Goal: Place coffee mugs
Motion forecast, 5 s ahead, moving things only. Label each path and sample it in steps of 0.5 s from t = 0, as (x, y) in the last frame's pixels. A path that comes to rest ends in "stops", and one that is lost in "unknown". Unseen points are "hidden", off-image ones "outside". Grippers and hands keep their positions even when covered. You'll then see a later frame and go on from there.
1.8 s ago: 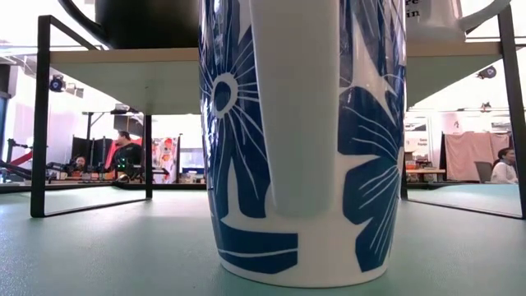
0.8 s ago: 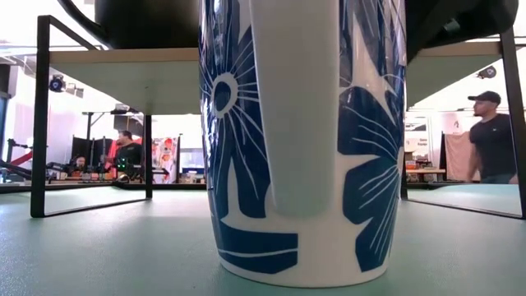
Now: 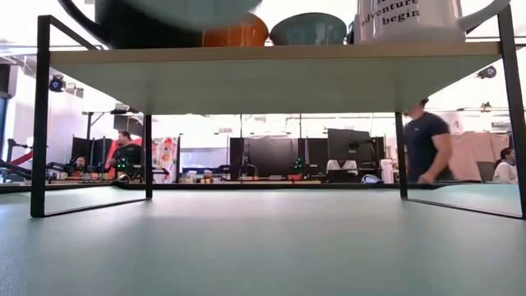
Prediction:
white mug with blue flowers: (185, 4) hidden hidden (282, 3) (283, 11) (284, 14) (284, 15) (289, 17) stops

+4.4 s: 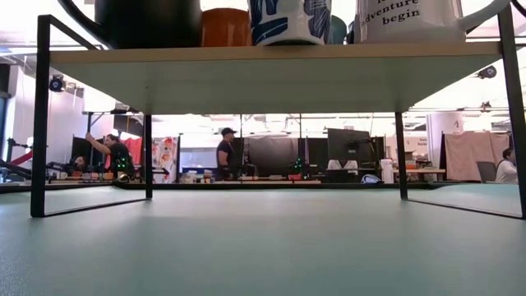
white mug with blue flowers: (290, 16) (290, 16) (290, 16) (290, 16) (290, 16) (290, 16) (290, 16) (290, 16) (290, 16) (292, 16) (314, 16)

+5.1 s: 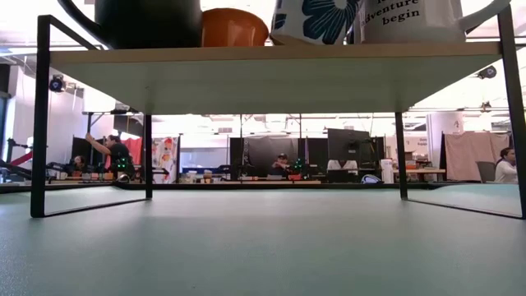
white mug with blue flowers: (316, 16) (277, 17) (277, 17) (277, 17) (277, 17) (277, 17) (277, 17) (277, 17) (277, 17) (270, 17) (262, 17)

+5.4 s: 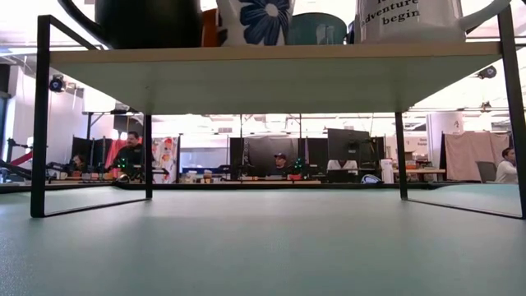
white mug with blue flowers: (256, 16) (238, 16) (220, 13) (216, 12) (219, 14) (219, 15) (218, 15) (218, 16) (223, 16) stops
black mug: (141, 19) (141, 19) (128, 19) (125, 19) stops

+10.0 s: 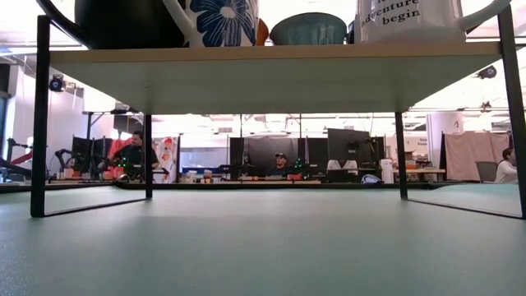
pale glossy mug: hidden (54, 10) (104, 2) hidden hidden hidden hidden hidden hidden hidden hidden

